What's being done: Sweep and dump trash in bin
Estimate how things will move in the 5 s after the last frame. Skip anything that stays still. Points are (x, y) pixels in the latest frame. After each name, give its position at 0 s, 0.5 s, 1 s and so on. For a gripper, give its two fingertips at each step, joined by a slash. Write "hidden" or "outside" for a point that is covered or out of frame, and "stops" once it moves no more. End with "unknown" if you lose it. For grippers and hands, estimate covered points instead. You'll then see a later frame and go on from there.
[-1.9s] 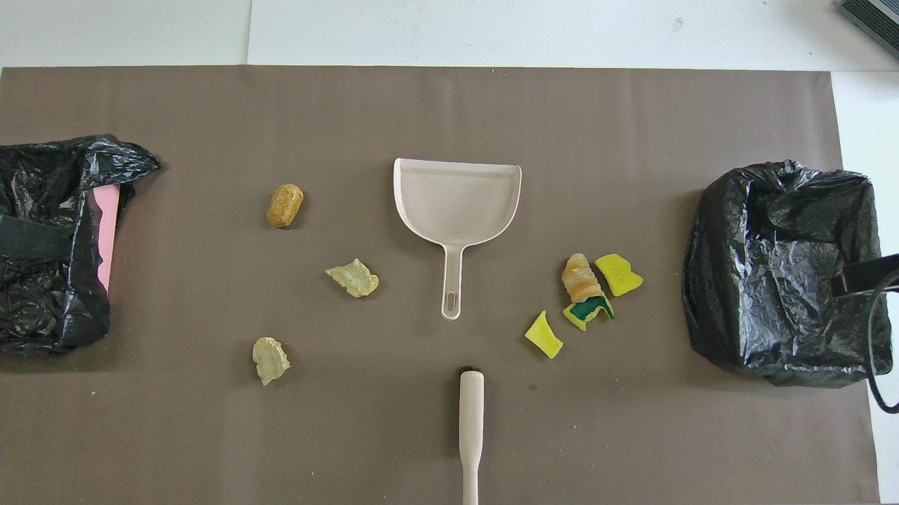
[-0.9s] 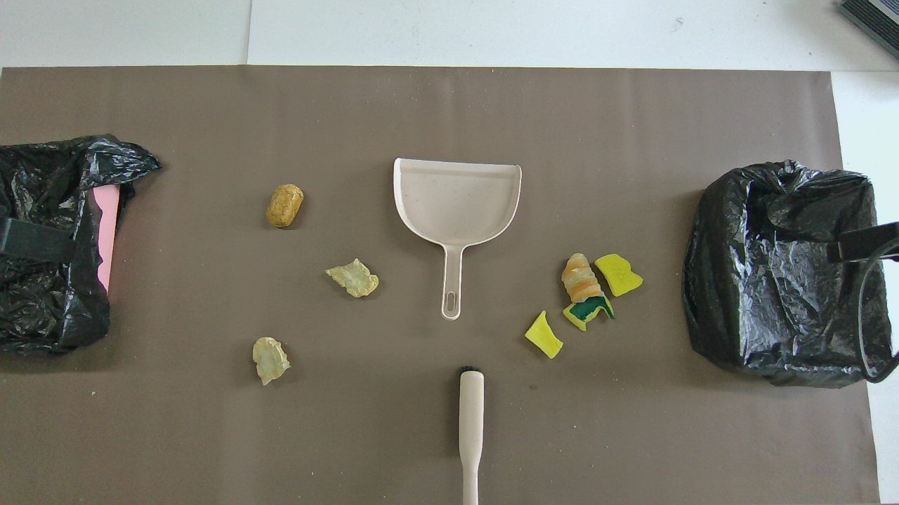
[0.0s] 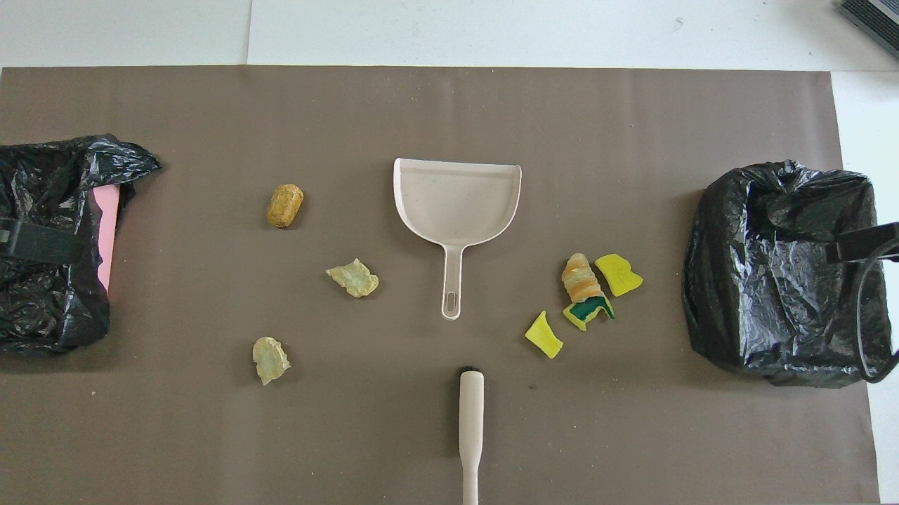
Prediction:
beige hand brush: (471, 447) (471, 447) (471, 447) (471, 447) (471, 447) (471, 447) (471, 447) (469, 447) (459, 436) (383, 428) (296, 421)
robot's left gripper: (71, 251)/outside (111, 276)/(24, 260) (213, 368)/(132, 346) (342, 412)/(270, 397) (425, 459)/(360, 446) (481, 491)/(424, 481) outside/(435, 498) (474, 500)/(441, 494) (445, 482)/(429, 481) (362, 484)/(345, 486) (292, 459)/(276, 469)
robot's right gripper: outside/(832, 253) outside/(831, 253) outside/(830, 254) outside/(830, 254) outside/(828, 256) outside/(828, 257) outside/(828, 257) outside/(828, 257) outside/(828, 257) (849, 250)/(772, 258) (655, 244)/(585, 243)

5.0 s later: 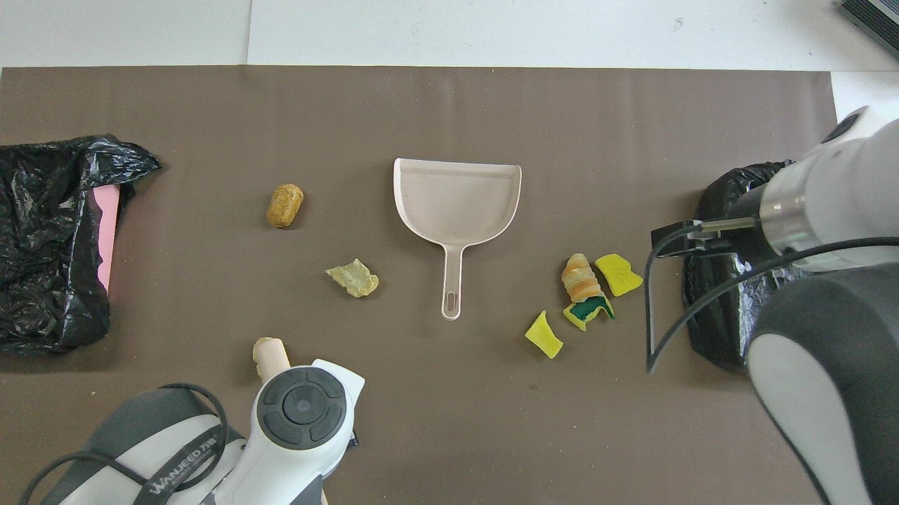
beige dustpan: (457, 213) (457, 213) (457, 213) (457, 213) (457, 213) (459, 212) (449, 202) (452, 244) (444, 276) (432, 293) (427, 302)
beige hand brush: (296, 421) (279, 422) (276, 402) (289, 371) (289, 343) (276, 311) (243, 292) (220, 255) (224, 248) (254, 269) (302, 302)
brown potato-shaped nugget: (285, 205) (285, 205) (285, 205) (285, 205) (285, 205) (285, 205) (285, 205) (285, 205) (285, 205) (308, 220) (363, 250)
jagged pale bread piece: (353, 278) (353, 278) (353, 278) (353, 278) (353, 278) (354, 278) (354, 278) (354, 278) (354, 278) (354, 278) (374, 289)
rounded pale bread piece: (270, 361) (270, 361) hidden hidden hidden (319, 276) (319, 276) (319, 276) (319, 276) (320, 277) (342, 293)
robot's left gripper: (294, 460)/(278, 469) (290, 452)/(277, 464) (307, 420)/(296, 433) (333, 368)/(323, 380) (340, 354)/(327, 362) (286, 336)/(270, 343) (244, 327)/(227, 328) (210, 285)/(195, 283) (215, 285)/(201, 281) (240, 300)/(227, 295) (299, 348)/(286, 341)
robot's right gripper: (665, 243)/(595, 243) (514, 269)/(455, 262) (479, 297)/(425, 293) (479, 297)/(426, 292) (467, 297)/(434, 294) (459, 294)/(441, 293) (494, 283)/(477, 290) (539, 293)/(528, 309) (539, 302)/(532, 320) (520, 322)/(514, 340) (520, 322)/(514, 340)

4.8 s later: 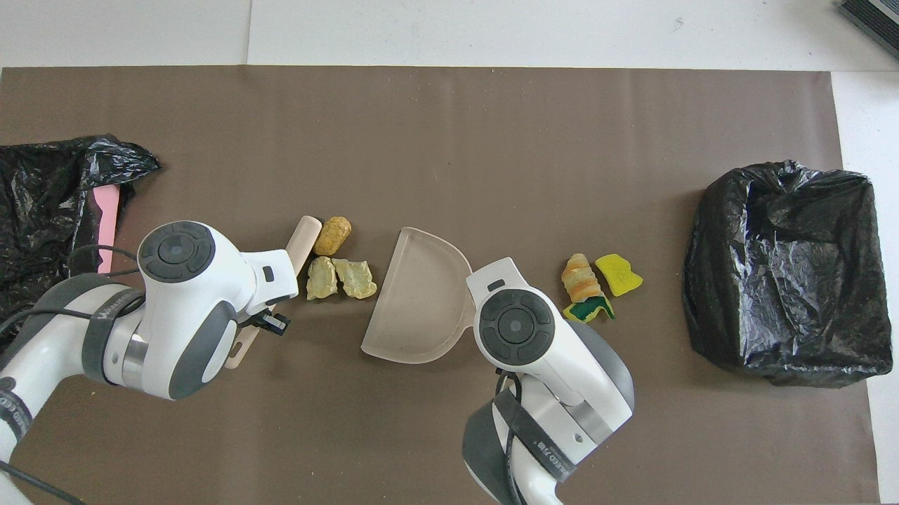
beige dustpan: (427, 302) (427, 302) (427, 302) (430, 297) (464, 271) (618, 217) (771, 238) (847, 252) (862, 260) (865, 274) (870, 282)
beige hand brush: (275, 286) (329, 319) (370, 341) (325, 340) (304, 349) (341, 405) (379, 445) (397, 468) (399, 470) (404, 471) (406, 471)
brown potato-shaped nugget: (332, 236) (396, 264) (449, 291) (461, 293) (489, 267) (637, 219) (788, 236) (872, 247) (877, 253) (851, 267) (781, 290)
jagged pale bread piece: (354, 278) (394, 300) (424, 314) (430, 310) (458, 285) (598, 236) (752, 257) (833, 270) (841, 281) (843, 297) (816, 322)
rounded pale bread piece: (322, 278) (363, 308) (394, 330) (388, 326) (413, 299) (546, 249) (703, 277) (785, 296) (805, 309) (820, 328) (789, 335)
robot's left gripper: (262, 322)/(249, 316) (334, 370)/(321, 363) (347, 380)/(333, 374) (313, 378)/(297, 375) (303, 388)/(287, 389) (347, 442)/(331, 444) (391, 495)/(376, 496) outside outside (421, 463)/(364, 467) (356, 344)/(291, 341)
robot's right gripper: (520, 322)/(514, 340) (521, 322)/(515, 340) (521, 322)/(516, 340) (524, 319)/(518, 336) (572, 284)/(566, 302) (731, 252)/(722, 273) outside outside outside outside outside

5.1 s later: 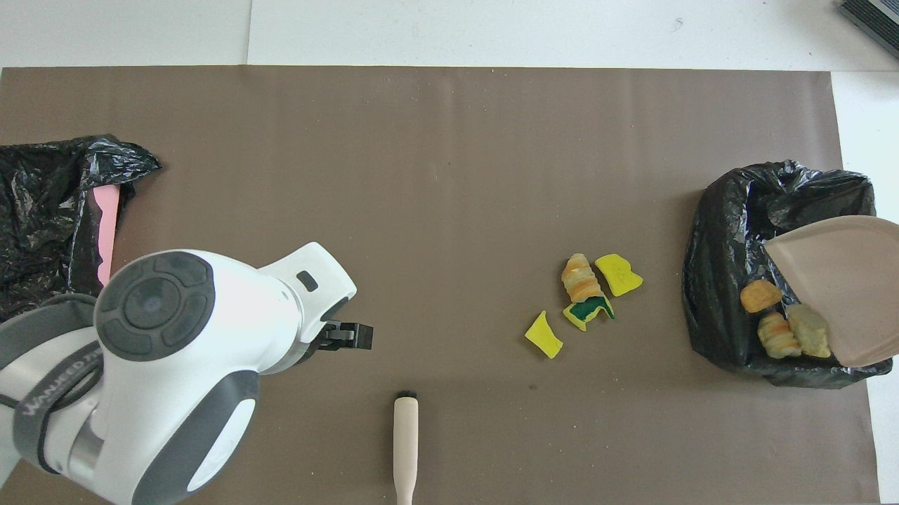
beige dustpan: (871, 283) (890, 278) (880, 267) (830, 222) (733, 198) (578, 180) (499, 187) (454, 195) (414, 191) (405, 195) (403, 198)
robot's left gripper: (338, 324)/(270, 320) (233, 260)/(152, 250) (94, 260)/(1, 243) (57, 254)/outside (50, 254)/outside (45, 259)/outside (43, 260)/outside (38, 261)/outside (38, 261)/outside (37, 270)/outside (37, 272)/outside
robot's right gripper: outside outside outside outside (761, 232)/(745, 249) (614, 259)/(595, 269) (507, 283)/(487, 285) (434, 275)/(415, 274) (413, 272)/(394, 271) (412, 277)/(394, 276) (420, 277)/(383, 275)

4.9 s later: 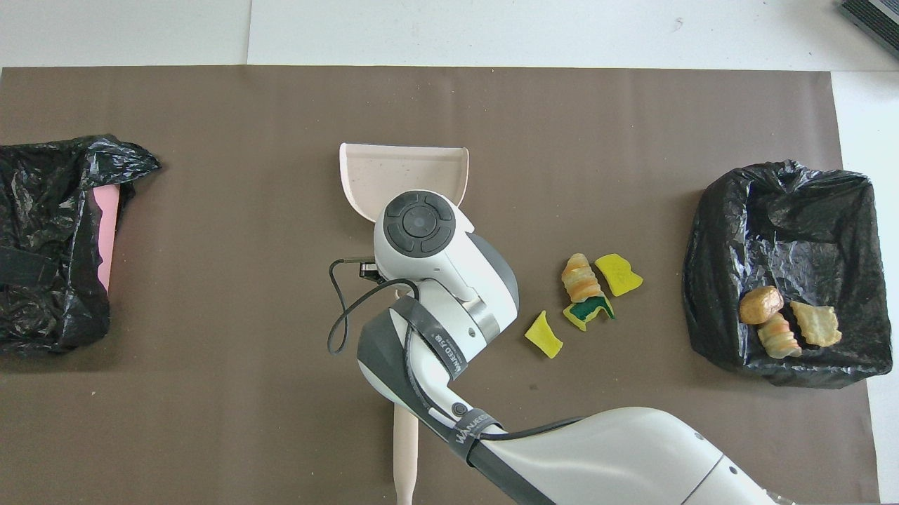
beige dustpan: (403, 198) (403, 201) (403, 201) (403, 201) (403, 201) (403, 201) (402, 199) (396, 193) (383, 221) (393, 257) (406, 301)
beige hand brush: (406, 471) (406, 471) hidden (406, 471) (406, 471) (406, 471) (406, 471) (410, 471) (424, 470) (498, 453) (628, 393)
robot's left gripper: (37, 272)/outside (52, 284)/outside (215, 258)/(139, 242) (359, 252)/(297, 242) (415, 254)/(361, 249) (421, 260)/(370, 256) (404, 262)/(386, 260) (385, 255)/(367, 252) (333, 277)/(319, 264) (325, 294)/(318, 277) (336, 333)/(331, 315)
robot's right gripper: (416, 278)/(387, 277) (435, 286)/(376, 285) (437, 400)/(373, 407) outside outside outside outside outside outside outside (652, 464)/(632, 466)

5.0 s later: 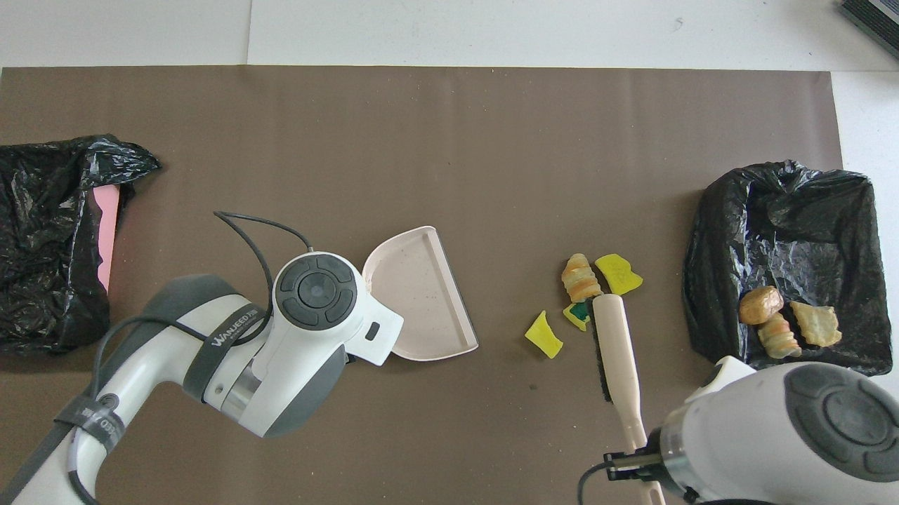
beige dustpan: (406, 300) (416, 324) (422, 334) (423, 335) (423, 335) (422, 337) (419, 337) (416, 336) (407, 330) (391, 318) (363, 294)
beige hand brush: (625, 397) (678, 321) (681, 298) (660, 309) (618, 328) (557, 353) (517, 367) (489, 374) (536, 373) (559, 374) (537, 382)
striped croissant piece: (580, 278) (580, 278) (580, 278) (580, 278) (556, 284) (496, 303) (460, 307) (433, 300) (425, 294) (412, 284) (385, 263)
yellow sponge chunk: (618, 274) (618, 274) (618, 274) (615, 274) (584, 284) (524, 306) (486, 315) (458, 317) (449, 310) (435, 300) (408, 279)
green and yellow sponge piece: (589, 311) (589, 311) (589, 311) (589, 311) (561, 319) (509, 339) (475, 355) (445, 360) (431, 354) (416, 343) (388, 322)
yellow sponge wedge: (544, 335) (544, 335) (544, 335) (544, 335) (540, 338) (503, 366) (490, 373) (462, 374) (447, 368) (433, 357) (405, 336)
robot's left gripper: (336, 331)/(331, 314) (345, 355)/(341, 337) (352, 366)/(348, 349) (352, 366)/(348, 349) (351, 367)/(347, 350) (350, 367)/(346, 350) (348, 367)/(344, 350) (347, 367)/(343, 350) (336, 359)/(332, 342) (324, 350)/(320, 333) (286, 321)/(283, 303)
robot's right gripper: (645, 469)/(625, 471) (713, 378)/(695, 380) (697, 351)/(681, 353) (684, 358)/(669, 361) (639, 381)/(625, 385) (575, 409)/(561, 412) (527, 425)/(513, 426) (488, 433)/(473, 433) (545, 442)/(528, 441) (573, 436)/(555, 435) (546, 445)/(530, 445)

